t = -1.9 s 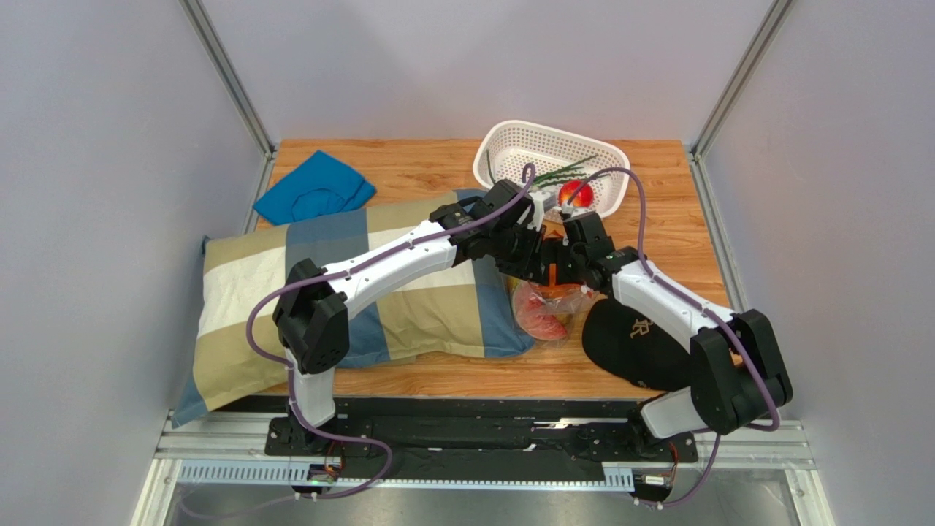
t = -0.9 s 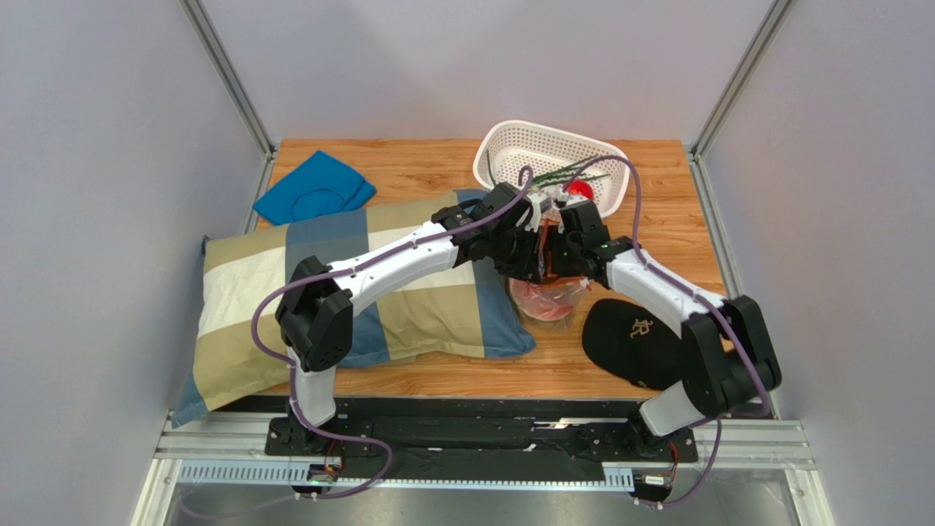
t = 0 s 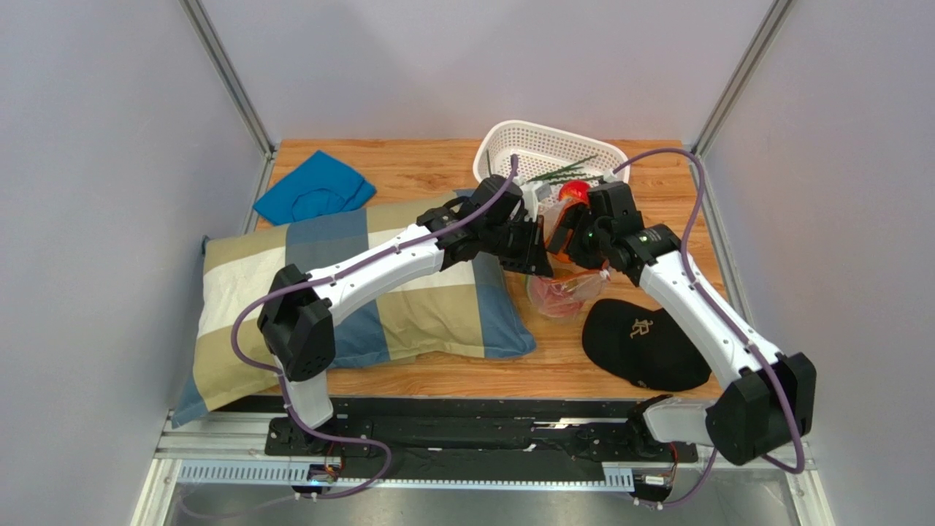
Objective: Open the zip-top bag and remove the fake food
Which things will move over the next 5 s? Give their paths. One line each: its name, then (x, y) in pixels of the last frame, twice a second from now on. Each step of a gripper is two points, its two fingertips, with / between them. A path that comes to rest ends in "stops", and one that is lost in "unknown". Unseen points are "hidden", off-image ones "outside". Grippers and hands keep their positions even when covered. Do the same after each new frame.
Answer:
clear zip-top bag: (567, 272) (561, 278) (557, 284) (551, 277) (548, 272) (549, 276) (551, 277) (552, 278) (559, 280) (561, 283) (557, 289)
fake orange: (573, 241) (563, 264) (561, 243) (576, 229) (573, 156) (561, 182) (561, 197) stops
yellow-green fake mango: hidden (541, 253) (543, 273) (539, 274) (532, 271) (534, 275) (537, 274) (537, 274) (536, 272) (538, 274) (546, 283)
fake watermelon slice: (555, 295) (549, 305) (551, 317) (545, 314) (542, 309) (542, 315) (543, 316) (544, 315) (550, 309) stops
red fake apple: (576, 194) (576, 194) (576, 194) (576, 194) (578, 193) (591, 183) stops
robot's left gripper: (553, 275)/(553, 275) (534, 269)/(534, 269) (531, 273)/(531, 273) (532, 284)/(532, 284) (527, 277)/(527, 277) (530, 280)/(530, 280) (534, 277)/(534, 277) (535, 278)/(535, 278) (547, 277)/(547, 277) (545, 285)/(545, 285) (532, 295)/(532, 295)
robot's right gripper: (546, 247)/(574, 259) (535, 282)/(564, 284) (533, 269)/(561, 274) (541, 251)/(566, 270) (556, 159)/(586, 171) (547, 175)/(574, 185) (573, 216)/(603, 224) (549, 274)/(553, 274) (548, 294)/(560, 295) (543, 304)/(569, 306) (557, 304)/(583, 305)

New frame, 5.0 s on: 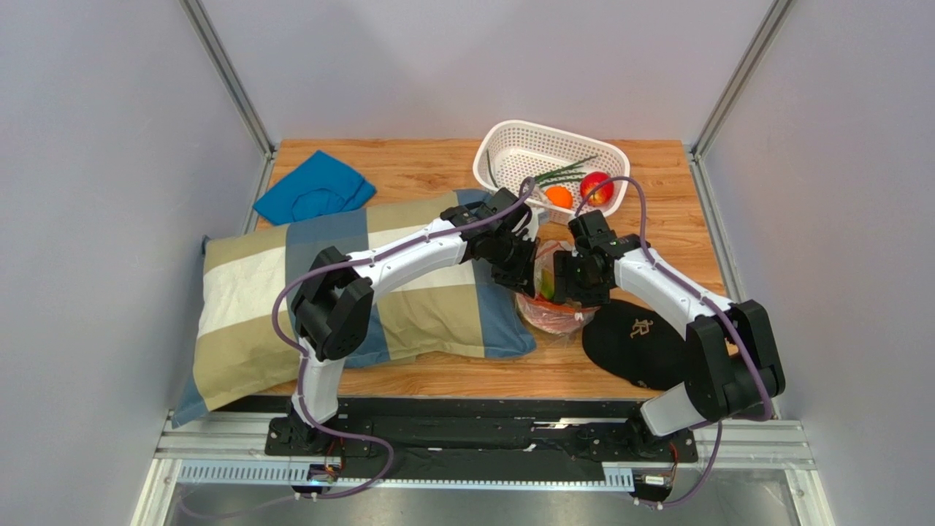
clear zip-top bag: (557, 289) (554, 291) (554, 286) (556, 284) (557, 284) (565, 272) (564, 274) (558, 284) (558, 275) (562, 261) (557, 266)
brown fake kiwi: hidden hidden hidden hidden hidden (571, 280) (563, 286) (557, 291) (557, 289) (553, 278) (548, 280)
yellow-green fake mango: (546, 283) hidden hidden hidden hidden hidden hidden hidden hidden (545, 243) hidden
fake watermelon slice: (551, 311) (548, 311) (548, 310) (553, 307) (558, 305) (569, 297) (562, 302) (554, 312) (558, 305) (561, 286) (555, 292)
robot's left gripper: (533, 295)/(533, 295) (544, 300)/(544, 300) (546, 303)/(546, 303) (545, 309)/(545, 309) (540, 309)/(540, 309) (548, 291)/(548, 291) (545, 293)/(545, 293) (537, 305)/(537, 305) stops
robot's right gripper: (558, 303)/(583, 305) (549, 294)/(580, 298) (555, 288)/(570, 291) (552, 284)/(568, 287) (544, 287)/(565, 288) (555, 269)/(577, 271) (545, 276)/(567, 282) (537, 289)/(566, 297) (546, 283)/(562, 286) (545, 273)/(560, 277) (526, 278)/(552, 288)

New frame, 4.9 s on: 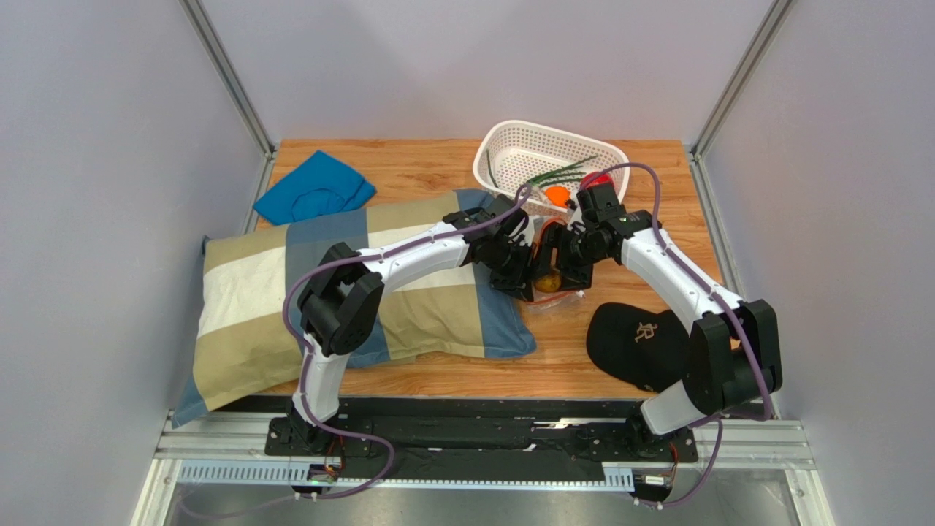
clear zip-top bag: (557, 266) (557, 264) (565, 255) (558, 261) (559, 256) (559, 259) (562, 263) (569, 273) (560, 277) (557, 285) (559, 288)
brown fake kiwi: (548, 281) (549, 276) (564, 219) (565, 213) (570, 204) (571, 187) (561, 177) (549, 175) stops
yellow-green fake mango: hidden hidden (546, 254) (545, 258) (544, 249) (544, 255) (548, 258) (556, 264) (540, 263) (538, 268) (536, 273)
fake watermelon slice: (555, 292) (556, 289) (567, 276) (557, 278) (555, 275) (553, 282) (554, 288) (558, 296) (547, 293) (542, 300) (540, 303)
robot's left gripper: (533, 302)/(533, 302) (535, 302)/(535, 302) (535, 300)/(535, 300) (540, 277)/(540, 277) (530, 270)/(530, 270) (522, 280)/(522, 280) (530, 275)/(530, 275) (542, 278)/(542, 278) (553, 269)/(553, 269) (542, 269)/(553, 272) (519, 277)/(523, 277)
robot's right gripper: (527, 278)/(552, 288) (537, 272)/(556, 278) (555, 219)/(571, 224) (554, 209)/(566, 216) (568, 192)/(581, 201) (566, 162)/(577, 171) (574, 193)/(603, 209) (589, 244)/(596, 246) (554, 279)/(566, 282) (551, 288)/(564, 292) (551, 290)/(566, 295)

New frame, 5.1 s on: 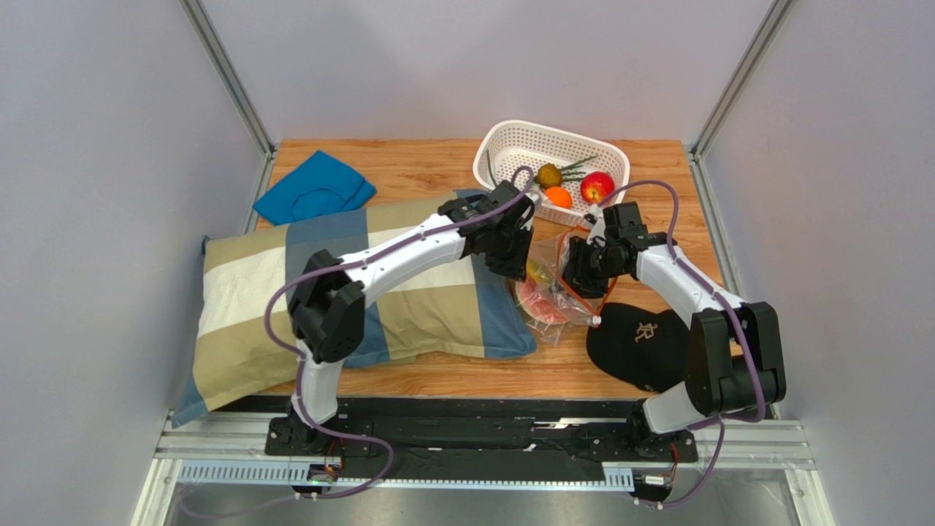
clear zip-top bag: (560, 288) (551, 289) (551, 291) (555, 291) (555, 292) (553, 295) (556, 295) (562, 298) (577, 304) (582, 304) (587, 304)
yellow-green fake mango: (536, 273) (536, 273) (539, 279) (535, 279) (540, 288) (544, 296) (550, 295) (559, 295) (569, 299) (571, 282) (571, 255)
fake watermelon slice: (539, 304) (542, 311) (542, 313) (543, 310) (545, 314) (542, 315) (545, 317) (550, 320) (564, 325) (569, 327) (578, 330)
robot's left gripper: (522, 279)/(524, 279) (520, 292)/(520, 292) (525, 282)/(527, 282) (511, 265)/(514, 266) (526, 265)/(529, 266) (531, 270)/(533, 271) (532, 246)/(548, 250) (550, 250)/(568, 253) (549, 257)/(570, 261) (534, 259)/(554, 262) (534, 259)/(552, 258)
robot's right gripper: (551, 290)/(566, 295) (543, 295)/(556, 300) (554, 296)/(558, 298) (544, 278)/(558, 284) (538, 276)/(556, 284) (531, 280)/(552, 290) (540, 279)/(559, 287) (548, 276)/(569, 283) (560, 282)/(581, 289) (563, 273)/(585, 279) (565, 240)/(586, 247)

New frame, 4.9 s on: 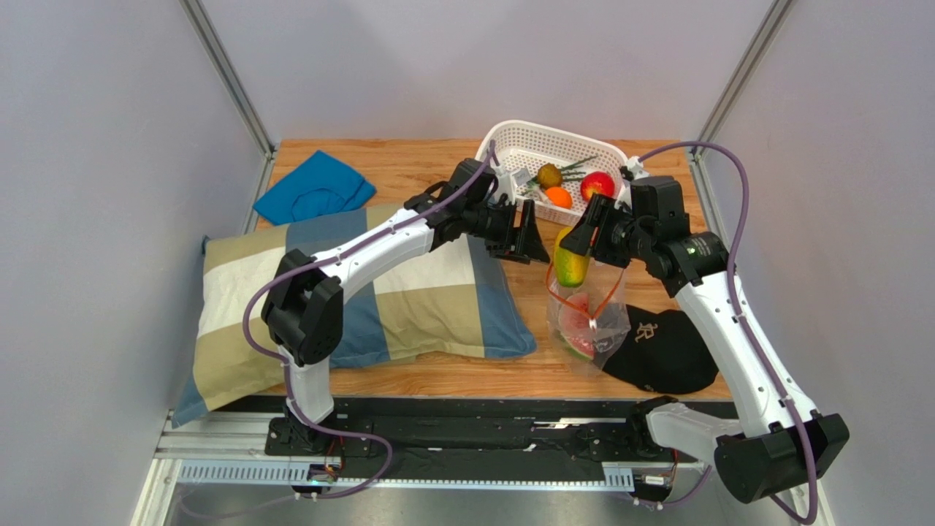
clear zip-top bag: (587, 304) (581, 305) (576, 304) (571, 294) (571, 276) (570, 272) (576, 273) (574, 274) (577, 273) (571, 274) (567, 274)
yellow-green fake mango: (570, 259) (585, 223) (569, 180) (572, 171) stops
fake watermelon slice: (579, 330) (572, 329) (569, 325) (558, 312) (558, 290) (557, 292) stops
robot's left gripper: (530, 260)/(548, 259) (537, 268)/(555, 265) (540, 286)/(556, 284) (549, 282)/(549, 282) (555, 251)/(555, 251) (552, 254)/(552, 254) (534, 248)/(544, 250) (531, 269)/(533, 270) (539, 280)/(541, 280) (537, 284)/(538, 285) (536, 289)/(537, 289)
robot's right gripper: (565, 243)/(587, 250) (577, 220)/(600, 230) (564, 150)/(584, 159) (578, 151)/(603, 165) (596, 180)/(620, 191) (571, 257)/(575, 258) (567, 267)/(567, 267) (574, 270)/(576, 270) (566, 257)/(567, 258) (560, 278)/(565, 280) (541, 276)/(565, 285)

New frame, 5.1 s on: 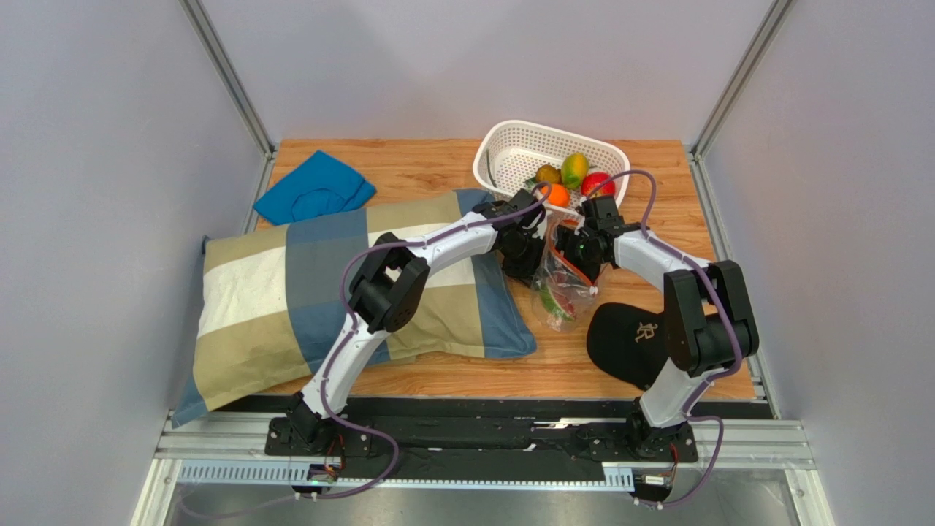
clear zip-top bag: (567, 273) (567, 273) (570, 276) (572, 282) (567, 286) (570, 279) (583, 262) stops
fake watermelon slice: (557, 298) (557, 298) (558, 302) (561, 306) (561, 311) (561, 304) (568, 286) (558, 282) (562, 287) (577, 293) (580, 289)
robot's left gripper: (536, 288)/(537, 289) (534, 288)/(537, 289) (530, 280)/(538, 281) (534, 279)/(541, 280) (540, 298)/(542, 298) (540, 295)/(542, 296) (535, 274)/(548, 276) (544, 272)/(555, 274) (550, 273)/(550, 273) (562, 276)/(562, 276) (536, 264)/(536, 264)
robot's right gripper: (540, 276)/(565, 285) (542, 277)/(563, 284) (546, 276)/(564, 281) (562, 280)/(563, 281) (546, 292)/(575, 303) (548, 292)/(563, 297) (559, 263)/(577, 273) (552, 254)/(565, 267) (552, 259)/(564, 274) (547, 269)/(557, 280) (558, 267)/(569, 278)

